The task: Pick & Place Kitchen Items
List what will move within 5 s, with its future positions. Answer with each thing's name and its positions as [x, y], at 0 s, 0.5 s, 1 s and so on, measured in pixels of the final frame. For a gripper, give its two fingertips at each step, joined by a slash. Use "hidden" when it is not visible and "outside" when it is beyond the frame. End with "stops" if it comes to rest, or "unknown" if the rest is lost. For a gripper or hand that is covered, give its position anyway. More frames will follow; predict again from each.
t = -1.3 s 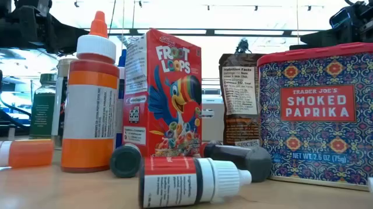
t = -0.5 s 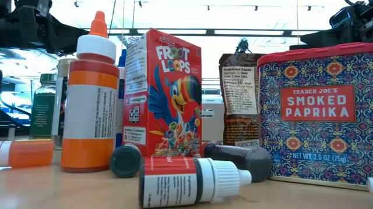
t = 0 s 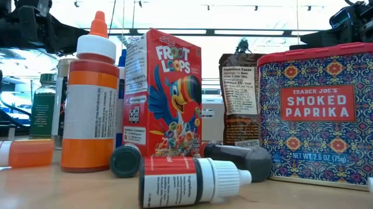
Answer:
robot's left gripper: [100, 41]/[95, 37] [100, 41]/[95, 37] [100, 41]/[95, 37] [100, 41]/[95, 37] [100, 41]/[95, 37] [100, 42]/[95, 37] [100, 41]/[95, 37] [100, 41]/[95, 37] [99, 35]/[94, 29] [97, 24]/[89, 6] [98, 39]/[97, 23]
robot's right gripper: [299, 41]/[289, 50] [299, 41]/[289, 50] [299, 41]/[289, 50] [299, 41]/[289, 50] [299, 41]/[289, 50] [299, 41]/[289, 50] [299, 41]/[289, 50] [299, 41]/[289, 50] [299, 41]/[289, 50] [300, 33]/[289, 43] [292, 37]/[297, 45]

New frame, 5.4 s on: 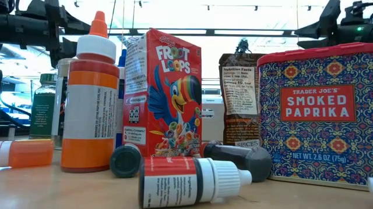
red Froot Loops box: hidden hidden hidden hidden hidden hidden [237, 89] [220, 64] [203, 67] [205, 103] [207, 112]
robot's left gripper: [96, 46]/[98, 31] [101, 21]/[100, 7] [119, 17]/[119, 4] [128, 21]/[128, 10] [128, 13]/[128, 3] [128, 16]/[128, 7] [128, 15]/[128, 8] [128, 15]/[128, 8] [127, 6]/outside stops
robot's right gripper: [294, 33]/[297, 43] [290, 21]/[289, 35] [270, 11]/[267, 27] [235, 13]/[233, 30] [245, 48]/[252, 62] [245, 78]/[253, 91] [244, 80]/[244, 81] [220, 7]/[220, 7] [210, 50]/[210, 50] [210, 89]/[210, 89] [210, 93]/[210, 93]

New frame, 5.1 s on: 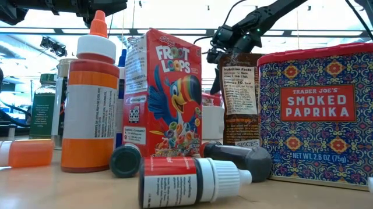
red Froot Loops box: [163, 96] [163, 96] [163, 96] [163, 96] [163, 96] [162, 99] [179, 81] [196, 63] [206, 70] [211, 95] [216, 114]
robot's right gripper: [211, 94]/[212, 94] [214, 95]/[216, 95] [208, 66]/[210, 68] [198, 23]/[190, 33] [174, 13]/[161, 29] [155, 56]/[150, 64] [158, 24]/[157, 24] [198, 21]/[198, 21] [204, 65]/[204, 66] [210, 87]/[210, 87] [211, 100]/[212, 101]

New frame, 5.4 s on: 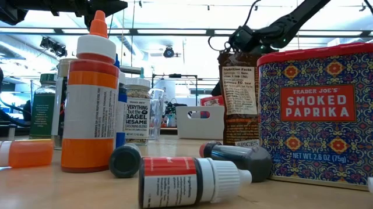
purple Raisin Bran box: hidden hidden hidden hidden hidden hidden hidden hidden hidden [219, 20] [201, 66]
robot's left gripper: [128, 5]/outside [128, 7]/outside [128, 11]/[128, 2] stops
robot's right gripper: [211, 94]/[213, 95] [219, 56]/[219, 59] [260, 17]/[251, 29] outside outside outside outside outside outside outside [205, 55]/[205, 56]

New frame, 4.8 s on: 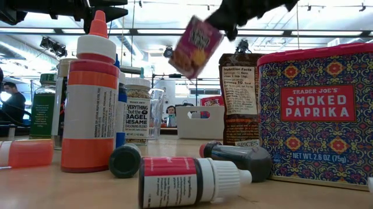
purple Raisin Bran box: [196, 48] [209, 93] [217, 111] [213, 114] stops
robot's left gripper: [128, 12]/[128, 3] [128, 12]/[128, 3] [128, 12]/[128, 3] [128, 12]/[128, 3] [128, 9]/outside outside outside outside outside outside outside
robot's right gripper: [201, 31]/[201, 32] [208, 77]/[208, 77] [214, 92]/[215, 93] [210, 89]/[212, 92] [194, 51]/[194, 56] [181, 32]/[179, 38] [180, 35]/[179, 40] stops

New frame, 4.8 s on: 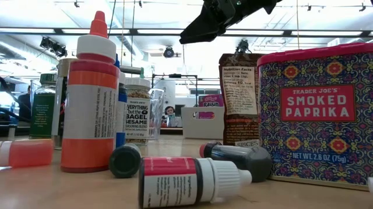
green Apple Jacks box: hidden hidden hidden hidden hidden hidden hidden hidden hidden [24, 10] [135, 22]
robot's right gripper: [181, 36]/[180, 42] [180, 35]/[180, 41] [180, 35]/[180, 41] [179, 33]/[179, 39] [179, 33]/[179, 39] [179, 33]/[179, 39] [179, 33]/[179, 39] [179, 34]/[179, 40] [178, 31]/[178, 38] outside outside

